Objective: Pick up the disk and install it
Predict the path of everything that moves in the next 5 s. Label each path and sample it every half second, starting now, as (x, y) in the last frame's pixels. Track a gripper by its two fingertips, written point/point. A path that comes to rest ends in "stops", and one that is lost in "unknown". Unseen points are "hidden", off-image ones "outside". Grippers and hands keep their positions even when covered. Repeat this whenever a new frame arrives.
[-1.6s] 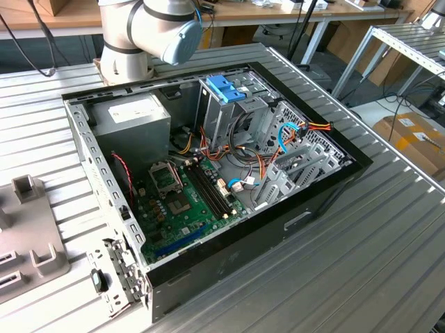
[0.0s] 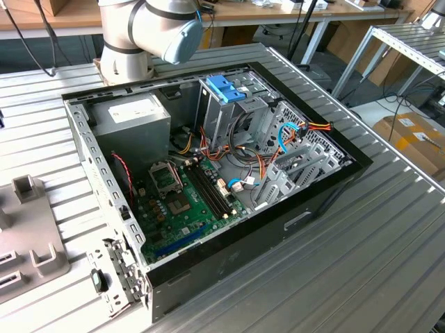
hard disk in blue caddy: hidden hidden hidden (0, 78) (0, 76) (0, 72) (1, 71) (2, 70) (3, 70) stops

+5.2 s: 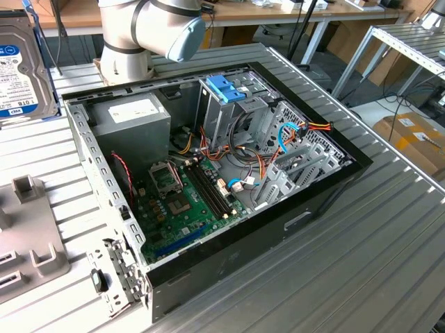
hard disk in blue caddy: (7, 69) (9, 69) (11, 69) (14, 68) (17, 68) (18, 67) (17, 65) (20, 64) (26, 64) (33, 63) (42, 62)
gripper: outside outside outside outside/(3, 48) (1, 37)/(5, 48) (1, 37)/(5, 48) outside/(4, 44) outside/(4, 43) (7, 32)/(11, 43) (17, 31)/(21, 41) (29, 30)/(34, 40)

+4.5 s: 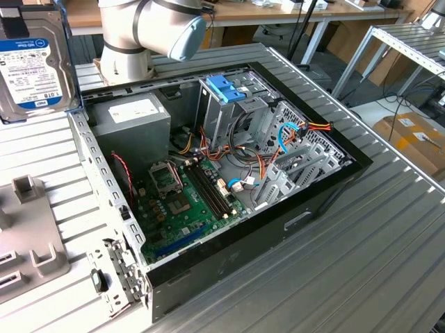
hard disk in blue caddy: (33, 63) (42, 62) (52, 61) (61, 60) (72, 58) (84, 57) (97, 56) (103, 55) (108, 55) (114, 54) (119, 54)
gripper: (17, 31)/(21, 41) (29, 30)/(34, 40) (44, 29)/(50, 39) (58, 27)/(64, 37) (69, 27)/(75, 36) (81, 26)/(88, 35) (95, 24)/(102, 34) (102, 24)/(108, 33) (107, 24)/(113, 33) (113, 23)/(120, 32) (119, 23)/(126, 31)

